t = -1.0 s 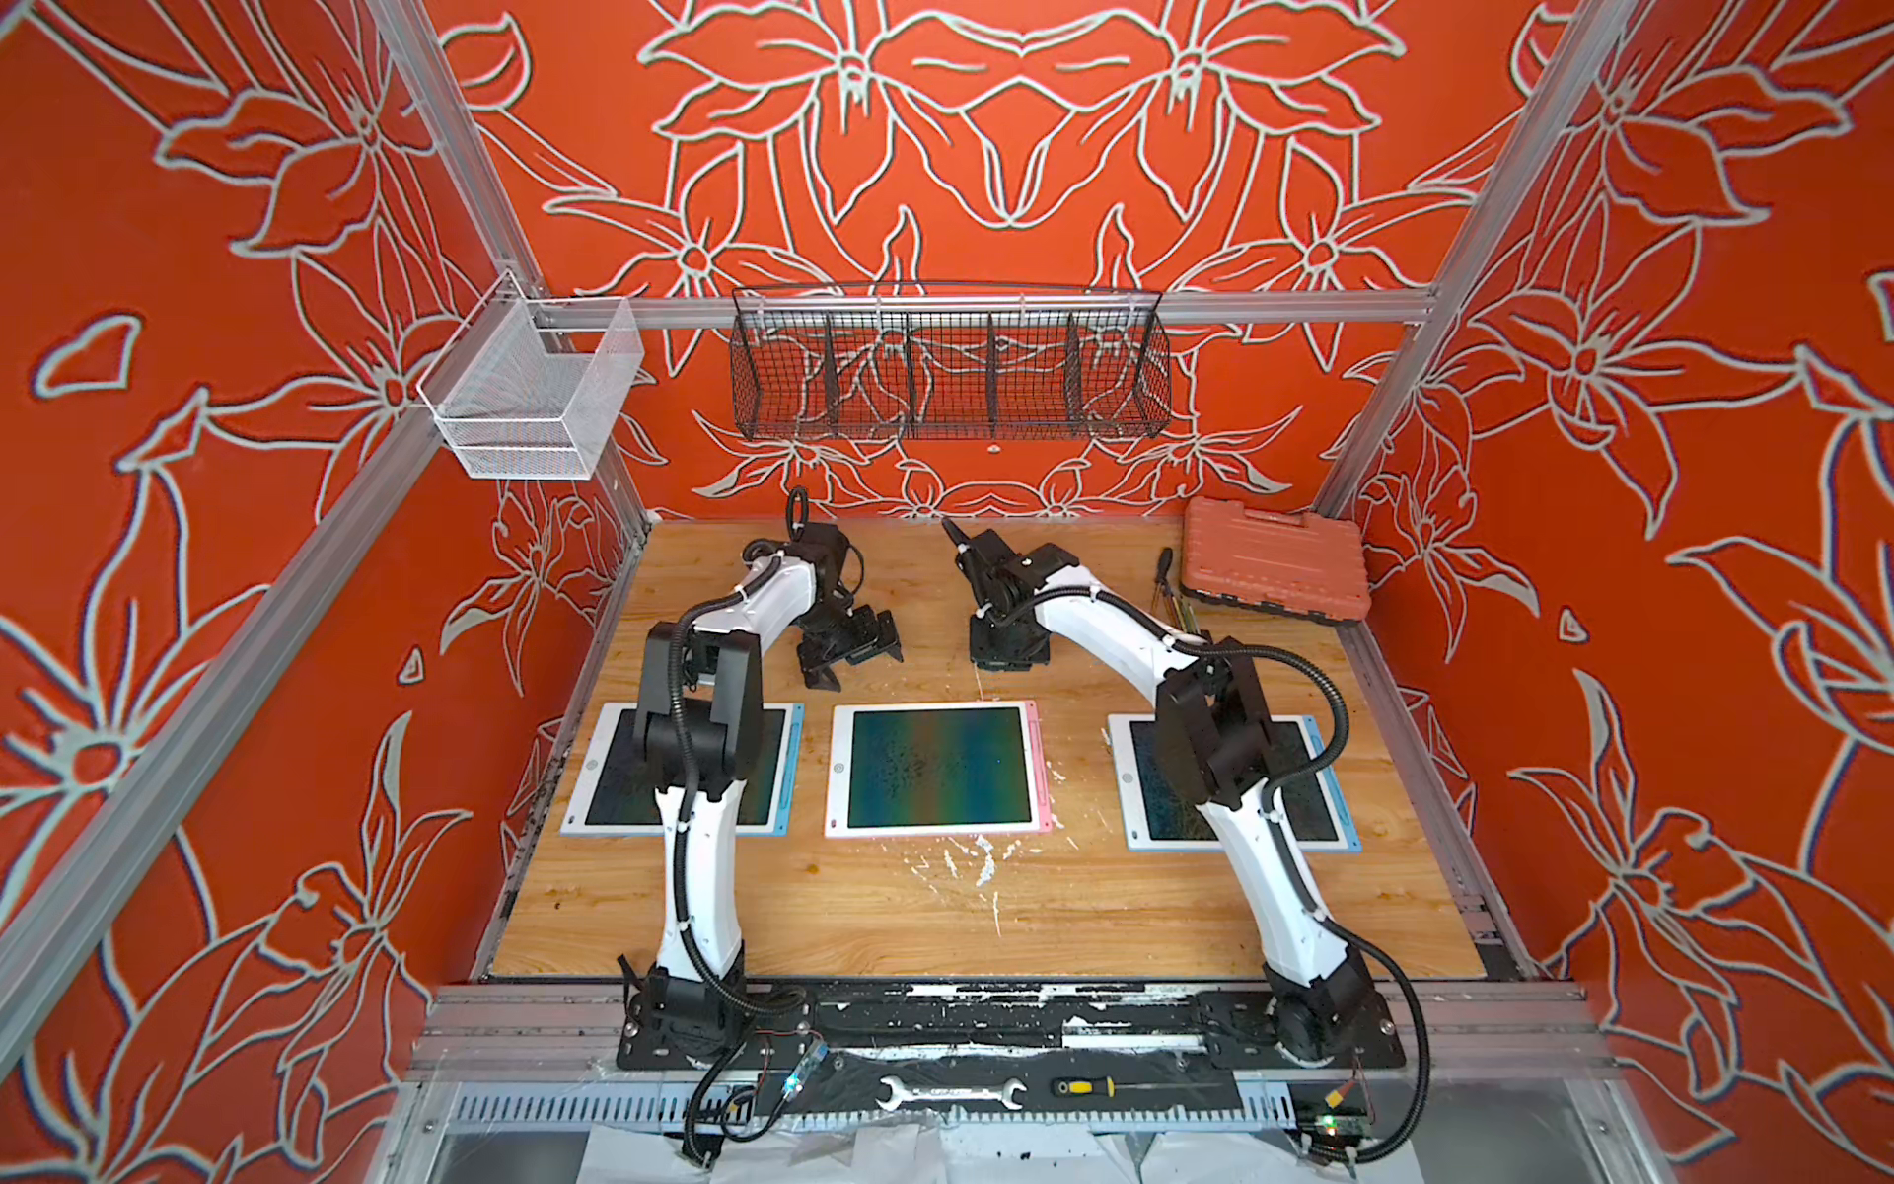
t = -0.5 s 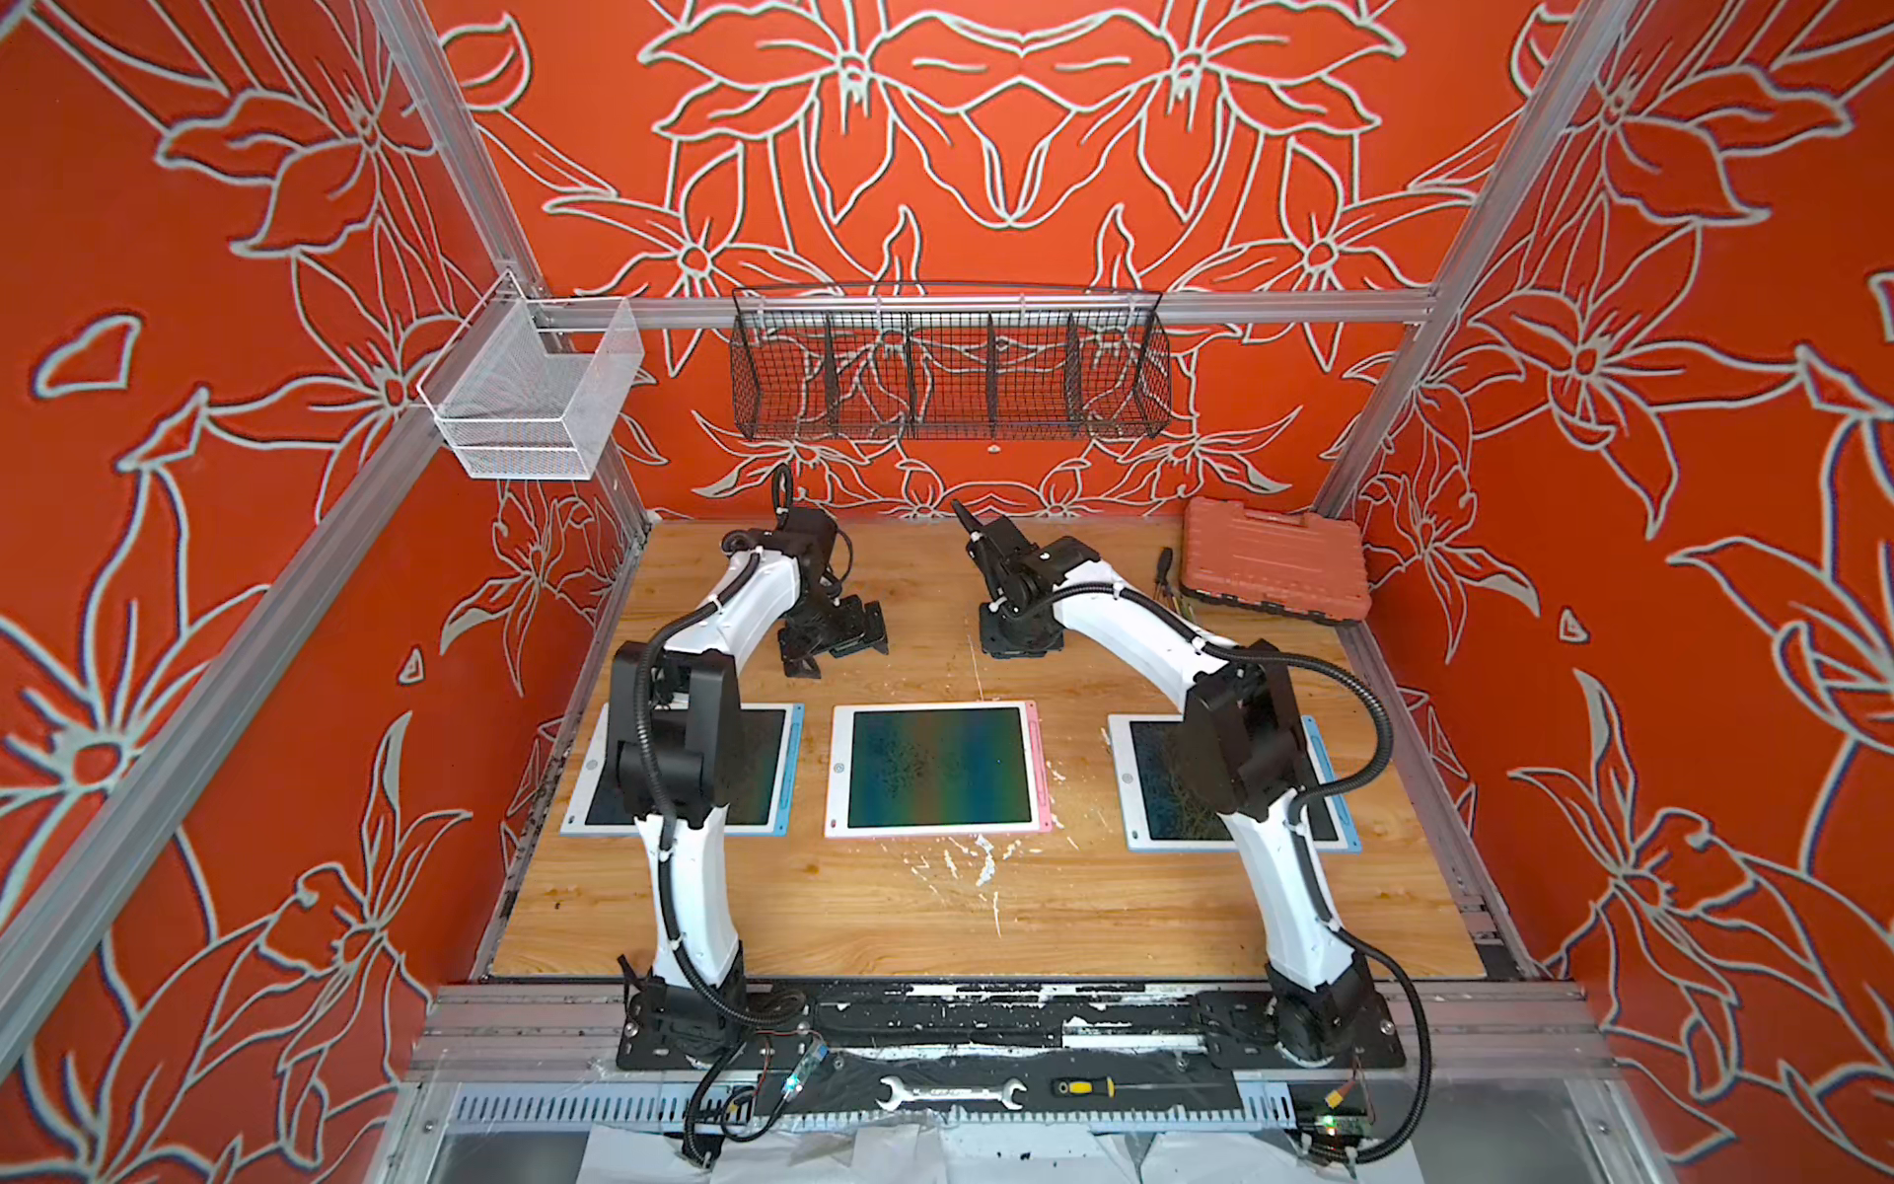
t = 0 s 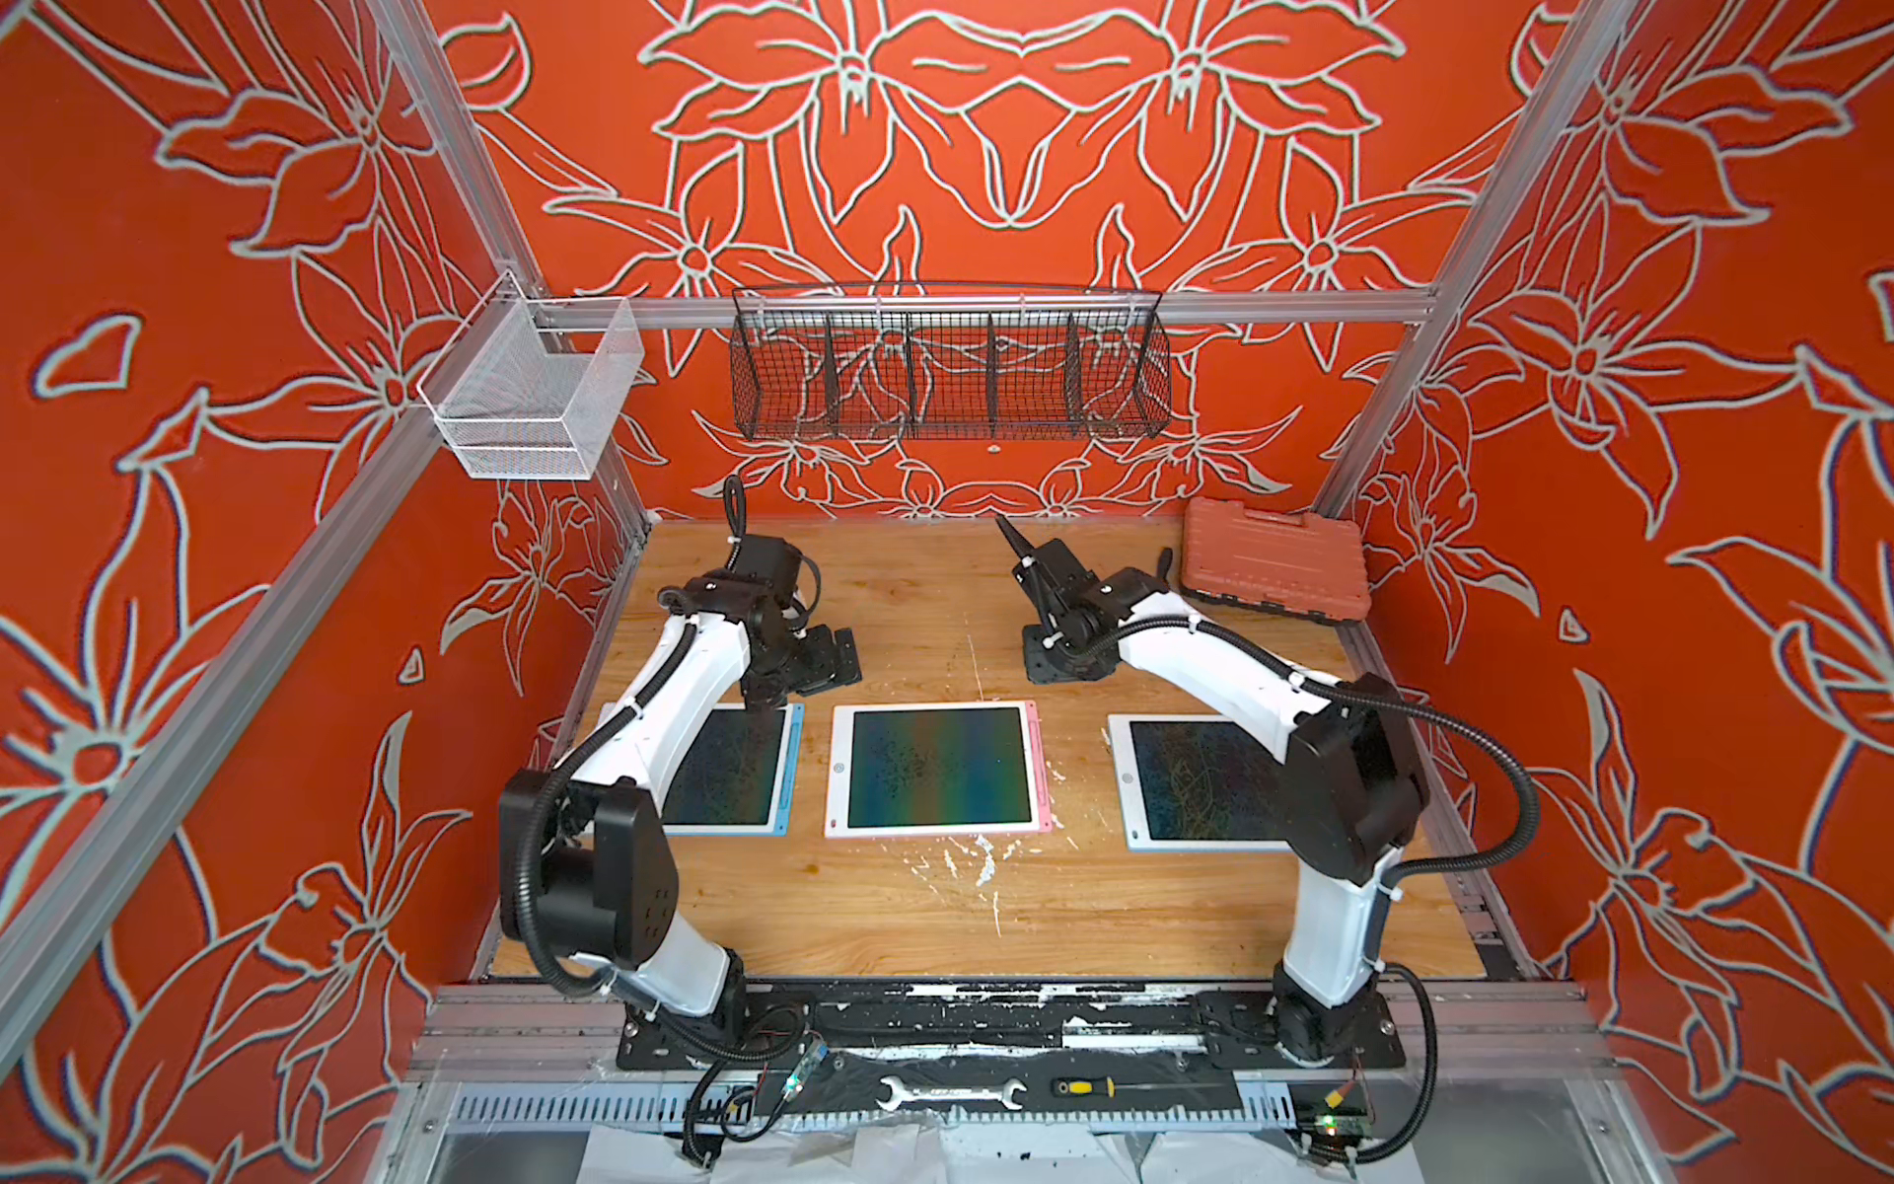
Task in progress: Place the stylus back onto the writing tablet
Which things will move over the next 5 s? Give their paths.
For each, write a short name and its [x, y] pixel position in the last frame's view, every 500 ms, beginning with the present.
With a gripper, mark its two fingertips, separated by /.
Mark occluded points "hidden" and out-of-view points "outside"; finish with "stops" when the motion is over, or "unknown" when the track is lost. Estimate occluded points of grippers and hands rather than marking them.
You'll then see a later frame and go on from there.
robot's left gripper: [790, 700]/[859, 678] [770, 735]/[842, 716] [742, 755]/[818, 735] [700, 765]/[779, 740] [685, 774]/[764, 755] [686, 787]/[762, 767] [693, 762]/[767, 745] [706, 731]/[779, 720] [720, 713]/[791, 705] stops
robot's right gripper: [1039, 668]/[1067, 665] [1088, 688]/[1145, 687] [1165, 702]/[1247, 707] [1228, 728]/[1314, 743] [1233, 750]/[1317, 753] [1227, 744]/[1310, 747] [1221, 726]/[1302, 730] [1204, 706]/[1279, 707] [1216, 685]/[1291, 692] stops

